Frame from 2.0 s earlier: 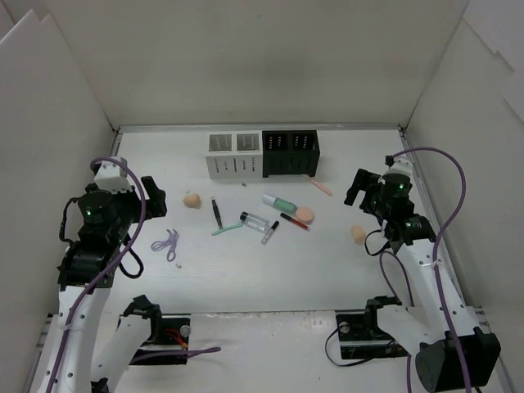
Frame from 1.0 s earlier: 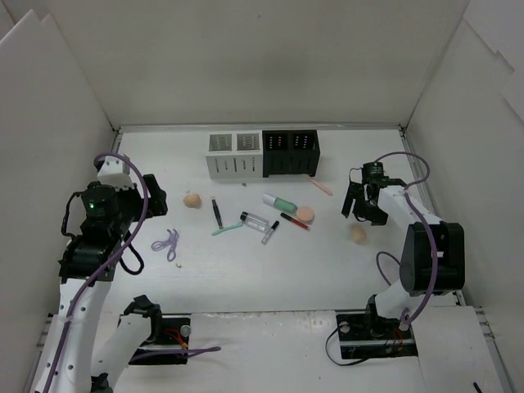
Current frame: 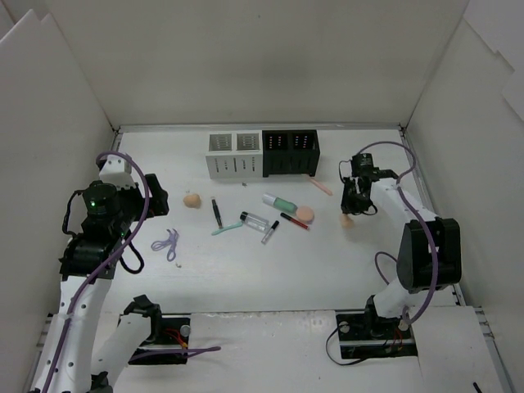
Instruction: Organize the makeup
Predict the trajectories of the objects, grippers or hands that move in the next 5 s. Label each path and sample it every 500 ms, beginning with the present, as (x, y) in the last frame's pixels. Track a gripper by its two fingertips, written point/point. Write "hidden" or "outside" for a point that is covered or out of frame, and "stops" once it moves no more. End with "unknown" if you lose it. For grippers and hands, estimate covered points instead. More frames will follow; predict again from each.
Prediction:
beige makeup sponge: (347, 221) (330, 144) (308, 141) (306, 137) hidden hidden hidden hidden hidden hidden hidden
round peach powder puff: (305, 214) (305, 214) (305, 214) (305, 214) (305, 214) (305, 214) (305, 214) (305, 214) (306, 206) (312, 135) (303, 139)
robot's right gripper: (344, 212)/(344, 212) (325, 124)/(325, 124) (302, 131)/(302, 131) (295, 123)/(301, 123) (295, 153)/(305, 151) (300, 201)/(313, 198) (295, 215)/(308, 211) (295, 215)/(306, 212) (306, 209)/(306, 209) (311, 131)/(311, 131) (300, 132)/(302, 132)

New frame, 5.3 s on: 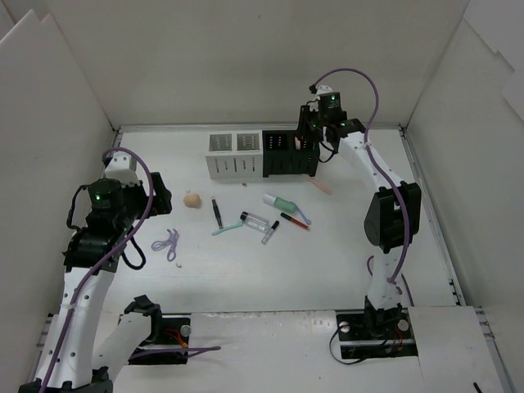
beige makeup sponge: (192, 201) (192, 201) (192, 201) (192, 201) (192, 200) (192, 197) (207, 186) (238, 166) (278, 138) (297, 135) (302, 138)
robot's left gripper: (136, 197)/(169, 193) (142, 198)/(172, 194) (170, 199)/(189, 194) (176, 202)/(188, 195) (184, 202)/(188, 199) (189, 199)/(189, 199) (198, 184)/(198, 184) (233, 160)/(233, 160) (276, 135)/(276, 135) (295, 131)/(295, 131) (301, 134)/(301, 134)
robot's right gripper: (296, 134)/(302, 134) (299, 141)/(308, 141) (316, 169)/(330, 167) (328, 195)/(344, 193) (330, 197)/(346, 195) (330, 197)/(346, 195) (326, 199)/(342, 197) (320, 202)/(334, 200) (329, 200)/(344, 199) (333, 202)/(348, 202) (332, 206)/(346, 206)

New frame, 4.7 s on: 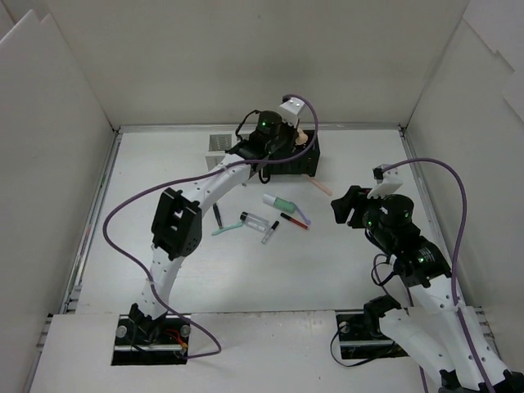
beige makeup sponge: (300, 138) (304, 138) (304, 148) (304, 148) (304, 148) (304, 148) (304, 148) (304, 148) hidden hidden hidden
red lip gloss with black cap: (295, 221) (295, 221) (295, 221) (295, 221) (295, 221) (295, 221) (294, 222) (294, 224) (287, 184) (274, 136) (274, 136)
robot's left gripper: (298, 134)/(298, 134) (301, 133)/(302, 134) (294, 130)/(306, 137) (223, 109)/(255, 114) (138, 177)/(172, 173) (145, 190)/(176, 186) (145, 190)/(177, 186) (148, 189)/(179, 186) (149, 189)/(180, 185) stops
robot's right gripper: (333, 202)/(347, 202) (331, 207)/(346, 207) (332, 208)/(347, 208) (319, 210)/(334, 209) (307, 215)/(317, 215) (292, 219)/(302, 216) (284, 221)/(294, 217) (285, 223)/(287, 222) (282, 188)/(284, 187) (263, 115)/(265, 114) (270, 124)/(271, 124)

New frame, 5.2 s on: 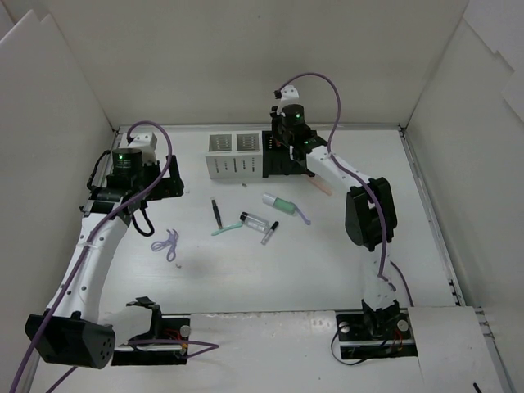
peach eyebrow razor: (318, 184) (318, 184) (318, 184) (318, 184) (318, 184) (318, 184) (318, 185) (321, 193) (315, 209) (305, 214) (305, 214)
robot's right gripper: (272, 123)/(274, 123) (270, 137)/(279, 135) (304, 138)/(315, 136) (329, 188)/(341, 188) (325, 189)/(336, 189) (322, 189)/(332, 189) (321, 190)/(326, 190) (322, 199)/(323, 199) (319, 218)/(326, 218) (309, 202)/(317, 201) (300, 205)/(307, 204)

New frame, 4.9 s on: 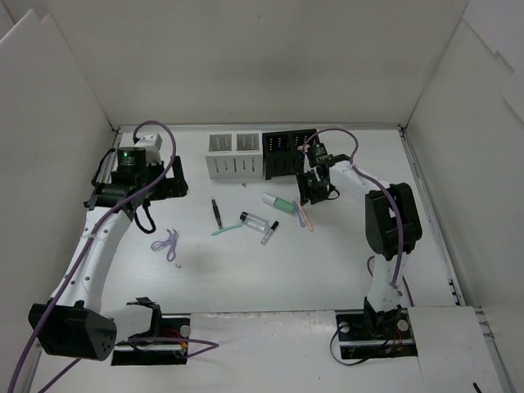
peach eyebrow razor: (305, 214) (308, 214) (311, 210) (294, 120) (276, 125) (277, 133) (273, 146) stops
robot's left gripper: (158, 190)/(187, 187) (158, 190)/(187, 187) (158, 190)/(187, 187) (158, 190)/(187, 187) (158, 191)/(188, 188) (158, 191)/(188, 188) (158, 190)/(187, 187) (156, 189)/(186, 186) (159, 188)/(188, 186) (245, 205)/(259, 212) (282, 224)/(290, 230)
robot's right gripper: (301, 204)/(308, 204) (300, 206)/(305, 206) (305, 200)/(306, 200) (289, 108)/(291, 108) (272, 114)/(273, 114) (272, 124)/(273, 123) (270, 143)/(281, 140) (290, 171)/(302, 173) (285, 210)/(297, 213) (329, 200)/(345, 204) (349, 210)/(366, 213)

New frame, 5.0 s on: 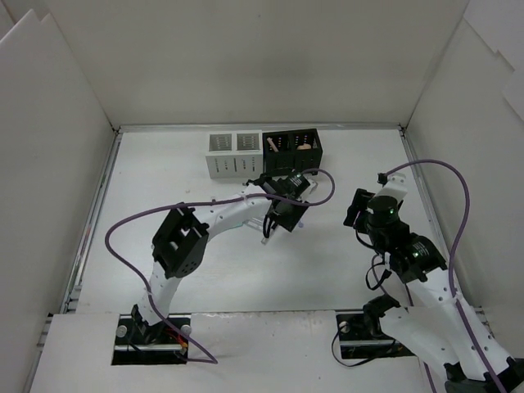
slim clear vial with black cap: (270, 233) (270, 233) (269, 233) (272, 189) (275, 146) (274, 136) hidden hidden hidden hidden hidden
robot's left gripper: (282, 224)/(290, 230) (276, 224)/(284, 229) (276, 227)/(281, 230) (281, 211)/(282, 212) (281, 115)/(282, 115) (284, 121)/(285, 122) (278, 121)/(288, 125) (218, 134)/(244, 130) (200, 198)/(217, 193) (207, 206)/(217, 202) (207, 207)/(212, 205)

